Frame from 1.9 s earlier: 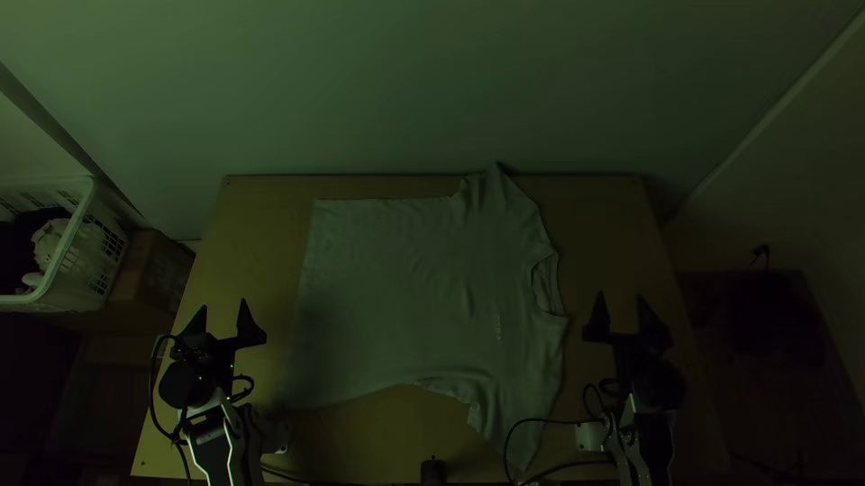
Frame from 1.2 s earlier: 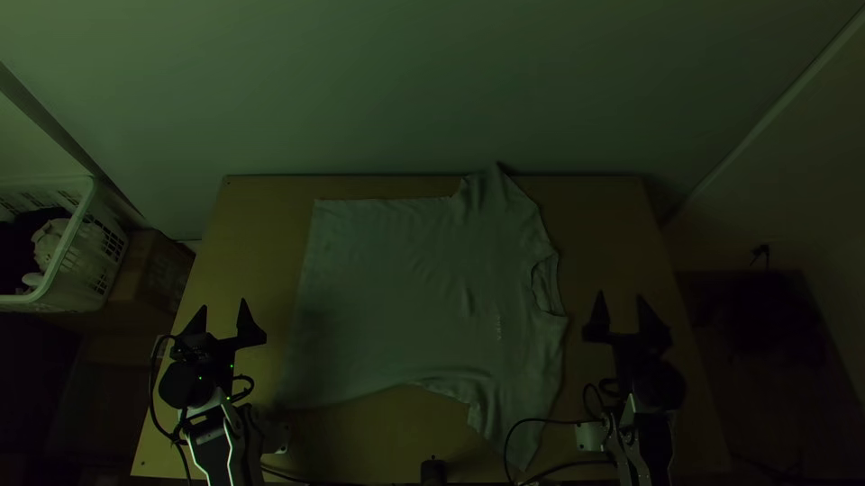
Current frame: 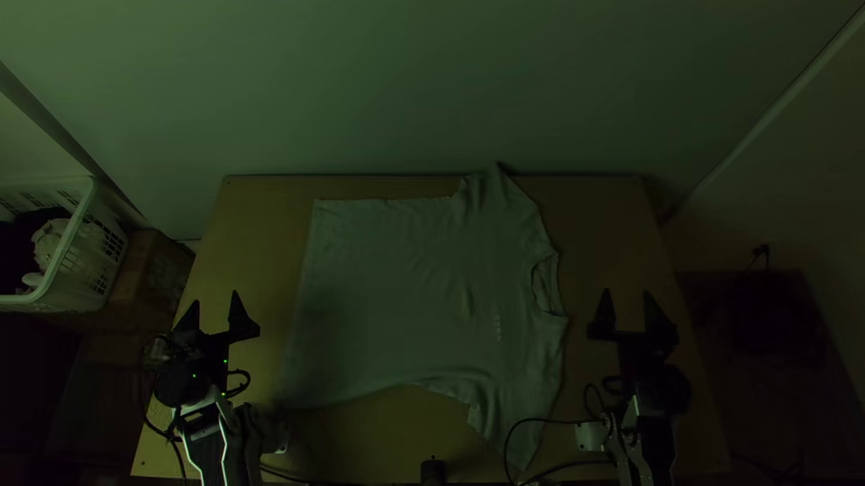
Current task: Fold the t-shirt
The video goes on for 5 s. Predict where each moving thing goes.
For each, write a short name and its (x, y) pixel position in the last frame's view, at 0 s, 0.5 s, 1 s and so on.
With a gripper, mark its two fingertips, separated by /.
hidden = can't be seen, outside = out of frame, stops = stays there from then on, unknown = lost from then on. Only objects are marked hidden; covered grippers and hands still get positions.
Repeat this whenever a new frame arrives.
robot's left gripper: (197, 301)/(240, 292) (181, 241)/(225, 232) (208, 181)/(251, 176) (243, 165)/(282, 162) (265, 178)/(300, 176) (288, 187)/(320, 186) (295, 202)/(326, 202) stops
robot's right gripper: (603, 286)/(645, 290) (622, 232)/(668, 237) (616, 172)/(663, 177) (587, 149)/(628, 154) (546, 168)/(582, 171) (540, 165)/(575, 168) (538, 168)/(572, 172) (536, 162)/(569, 167) (538, 161)/(570, 168) (537, 159)/(568, 165) (528, 175)/(559, 181)

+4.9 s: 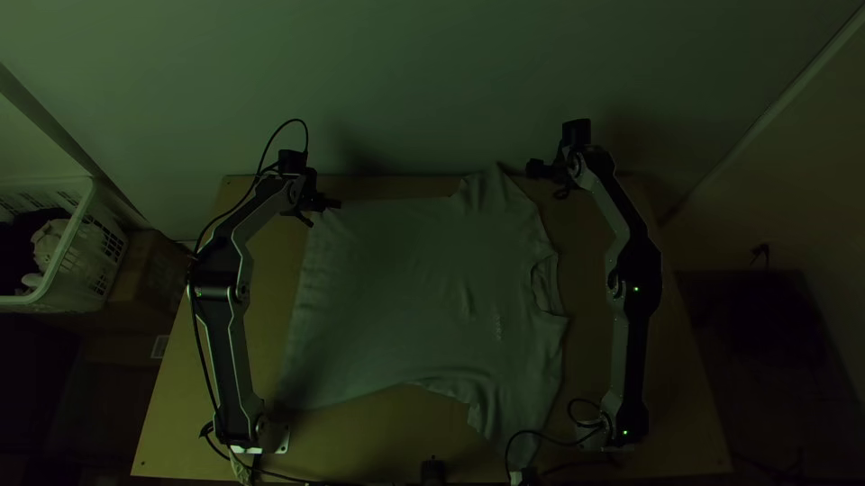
robot's left gripper: (301, 200)/(332, 205) (301, 201)/(331, 206) (299, 202)/(330, 206) (299, 202)/(330, 205) (292, 183)/(324, 184) (289, 187)/(320, 186) (289, 199)/(320, 198) (299, 208)/(299, 208) (295, 222)/(300, 222) (297, 237)/(297, 237) (280, 252)/(314, 251)
robot's right gripper: (531, 171)/(562, 177) (519, 186)/(549, 192) (513, 196)/(543, 201) (509, 196)/(539, 200) (525, 187)/(554, 194) (529, 182)/(560, 189) (533, 194)/(565, 199) (532, 210)/(565, 214) (531, 232)/(565, 234) (533, 253)/(567, 254) (539, 269)/(574, 270)

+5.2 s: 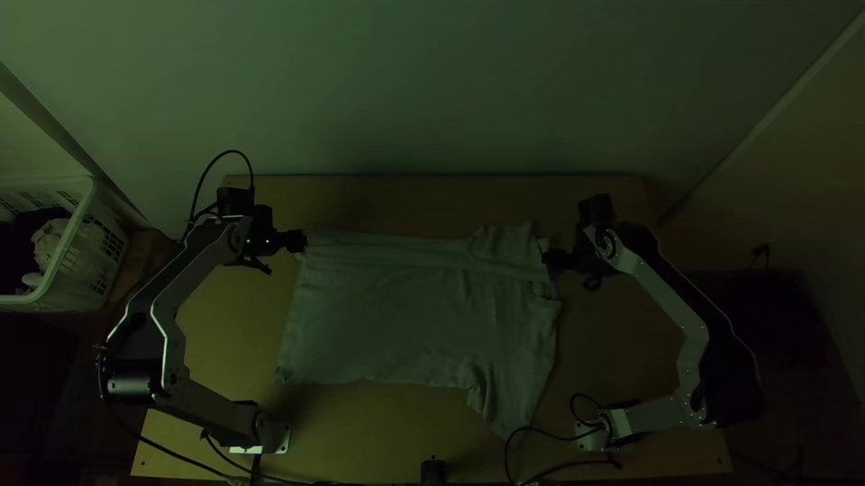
light grey t-shirt: (430, 315) (430, 315) (430, 315) (430, 315) (430, 315) (430, 315) (431, 315) (431, 313) (432, 305) (434, 290) (434, 279)
robot's left gripper: (275, 245)/(308, 243) (263, 265)/(298, 268) (251, 322)/(286, 334) (251, 356)/(283, 375) (259, 363)/(288, 385) (267, 359)/(293, 382) (265, 358)/(293, 380) (263, 355)/(291, 376) (257, 330)/(288, 348) (259, 293)/(292, 309) (284, 267)/(289, 269)
robot's right gripper: (548, 265)/(584, 268) (565, 274)/(605, 279) (557, 304)/(598, 307) (548, 339)/(587, 344) (544, 354)/(583, 358) (538, 379)/(577, 378) (523, 385)/(560, 381) (516, 386)/(553, 380) (522, 363)/(559, 363) (528, 328)/(565, 330) (532, 287)/(568, 292)

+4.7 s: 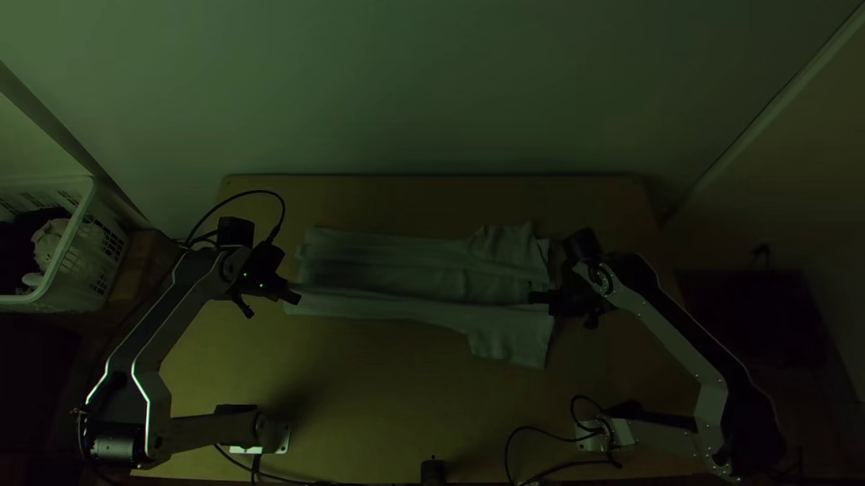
light grey t-shirt: (435, 283) (433, 277) (431, 270) (428, 263) (428, 263) (428, 263) (428, 263) (431, 263) (424, 263) (372, 262) (348, 259)
robot's left gripper: (268, 282)/(295, 296) (286, 256)/(291, 258) (293, 238)/(293, 238) (282, 223)/(313, 234) (283, 224)/(313, 226) (277, 240)/(301, 234) (290, 260)/(310, 254) (330, 260)/(350, 257) (328, 257)/(352, 251) (255, 246)/(286, 240) (221, 235)/(257, 236)
robot's right gripper: (530, 310)/(567, 313) (532, 275)/(567, 280) (526, 246)/(560, 252) (531, 227)/(565, 230) (554, 204)/(591, 208) (574, 173)/(613, 182) (575, 179)/(614, 190) (566, 185)/(605, 195) (561, 201)/(599, 211) (566, 195)/(605, 206) (569, 198)/(607, 209)

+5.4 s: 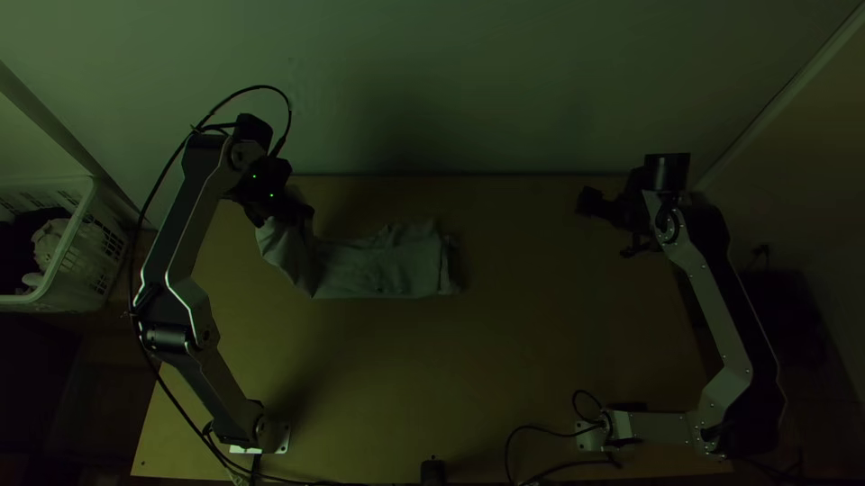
light grey t-shirt: (357, 258) (380, 261) (388, 262) stops
robot's left gripper: (272, 218)/(309, 227) (324, 230)/(360, 243) (366, 237)/(401, 250) (409, 234)/(442, 245) (413, 236)/(447, 238) (359, 207)/(395, 212) (246, 176)/(289, 176) (179, 214)/(232, 213) (172, 263)/(223, 257) (209, 291)/(253, 286) (210, 299)/(253, 293)
robot's right gripper: (575, 199)/(613, 211) (579, 209)/(617, 222) (578, 219)/(616, 232) (577, 226)/(614, 239) (583, 218)/(619, 232) (590, 191)/(629, 202) (642, 148)/(694, 154) (715, 198)/(782, 202) (672, 268)/(731, 270) (612, 282)/(656, 286) (621, 291)/(663, 301)

